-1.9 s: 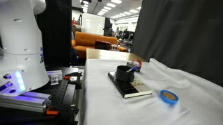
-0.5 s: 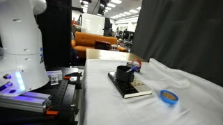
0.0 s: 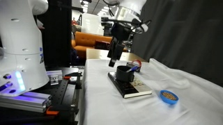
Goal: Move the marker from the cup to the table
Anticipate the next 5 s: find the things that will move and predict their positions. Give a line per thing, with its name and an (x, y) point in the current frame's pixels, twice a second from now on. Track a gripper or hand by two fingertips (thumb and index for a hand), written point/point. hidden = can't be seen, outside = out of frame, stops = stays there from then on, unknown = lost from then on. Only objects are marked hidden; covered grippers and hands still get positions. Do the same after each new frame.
human hand: (39, 25)/(44, 28) outside outside (44, 25)/(51, 28) (47, 24)/(55, 27) (48, 22)/(55, 24) (48, 20)/(56, 22) (49, 18)/(56, 20) (48, 16)/(54, 18) (45, 17)/(52, 19) (42, 18)/(49, 21)
gripper: (112, 66)/(109, 58) (117, 74)/(113, 65) (117, 74)/(113, 65) (126, 78)/(121, 69) (137, 83)/(130, 74) (137, 84)/(130, 74) (144, 84)/(135, 75) (149, 77)/(140, 69) (154, 71)/(144, 64) (151, 66)/(142, 59) (144, 64)/(136, 56)

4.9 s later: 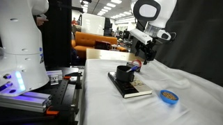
human hand: (42, 18)/(48, 20) (43, 21)/(50, 24) (47, 23)/(55, 26) (50, 23)/(57, 25) (49, 23)/(57, 26) (48, 24)/(55, 27) (46, 25)/(54, 28) (48, 25)/(56, 28) (50, 25)/(58, 28) stops
gripper: (145, 64)/(137, 57) (141, 63)/(133, 55) (141, 63)/(133, 55) (140, 63)/(131, 56) (140, 61)/(131, 55) (137, 60)/(128, 53) (134, 59)/(126, 53) (134, 60)/(126, 53) (135, 61)/(126, 55) (135, 63)/(126, 57) (136, 64)/(127, 59)

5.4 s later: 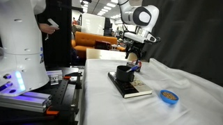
human hand: (52, 26)/(59, 28) (51, 26)/(59, 29) (51, 28)/(58, 31) (51, 29)/(58, 32) (51, 29)/(59, 32) (50, 29)/(58, 32) (50, 30)/(58, 33) (49, 28)/(57, 31) (49, 27)/(58, 30) (53, 28)/(62, 31) (54, 29)/(62, 32)
gripper: (136, 64)/(127, 59) (136, 64)/(127, 59) (135, 64)/(126, 59) (133, 65)/(124, 60) (132, 66)/(123, 61) (132, 66)/(123, 61) (131, 67)/(122, 61) (131, 68)/(122, 62) (131, 68)/(122, 62) (130, 71)/(121, 65) (132, 74)/(123, 68)

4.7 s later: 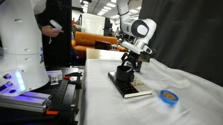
blue-capped marker: (130, 70) (131, 70) (131, 70) (131, 70) (130, 70) (128, 70) (128, 69) (129, 69) (132, 69) (135, 69) (136, 69)
human hand: (54, 29)/(63, 32) (53, 29)/(62, 32) (53, 28)/(62, 30) (53, 26)/(62, 29) (52, 27)/(60, 29) (53, 27)/(59, 29) (53, 27)/(59, 30) (55, 24)/(62, 27) (57, 22)/(63, 24) stops
gripper: (131, 73)/(122, 67) (132, 74)/(123, 68) (132, 74)/(123, 68) (132, 74)/(123, 68) (132, 74)/(123, 68) (128, 73)/(124, 70) (126, 73)/(125, 72) (127, 73)/(126, 72) (131, 74)/(130, 73) (134, 73)/(133, 72) (136, 73)/(134, 72)

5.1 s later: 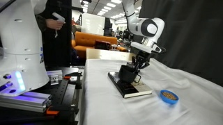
blue-capped marker: (137, 69) (137, 69) (138, 69) (140, 68) (143, 69) (146, 69) (148, 70) (143, 68) (138, 67) (134, 67) (132, 68)
black cup: (129, 75) (129, 75) (131, 75) (133, 76) (135, 75) (136, 75) (137, 75) (136, 75) (135, 76) (134, 75) (133, 75)
human hand: (57, 21)/(64, 23) (58, 20)/(65, 22) (59, 19)/(66, 20) (60, 17)/(66, 18) (60, 16)/(67, 17) (60, 14)/(67, 15) (59, 13)/(66, 14) (53, 14)/(59, 15) (46, 15)/(53, 17) (46, 15)/(53, 18) (47, 16)/(55, 18)
gripper: (136, 73)/(134, 72) (136, 73)/(135, 72) (138, 72)/(136, 71) (140, 72)/(138, 71) (143, 70)/(142, 70) (149, 69)/(147, 68) (151, 69)/(149, 68) (150, 68)/(148, 68) (141, 65)/(139, 65) (136, 65)/(134, 64) (135, 66)/(133, 65)

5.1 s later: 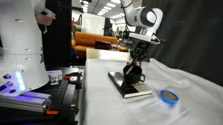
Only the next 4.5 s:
blue-capped marker: (131, 68) (135, 68) (139, 69) (142, 69) (144, 68) (148, 68) (151, 66) (150, 65) (147, 65) (142, 67)
black cup: (133, 75) (131, 75) (129, 76) (130, 76) (131, 76) (131, 76) (128, 77) stops
human hand: (48, 16)/(55, 18) (52, 15)/(59, 17) (57, 13)/(63, 15) (59, 12)/(65, 13) (59, 11)/(66, 13) (60, 8)/(67, 9) (59, 7)/(66, 8) (58, 8)/(65, 9) (59, 14)/(66, 15) (60, 17)/(67, 19)
gripper: (135, 66)/(133, 65) (137, 67)/(135, 66) (143, 68)/(141, 67) (145, 68)/(143, 67) (147, 67)/(145, 67) (149, 67)/(147, 66) (153, 66)/(151, 65) (153, 64)/(151, 63) (150, 64)/(148, 63) (142, 68)/(141, 68)

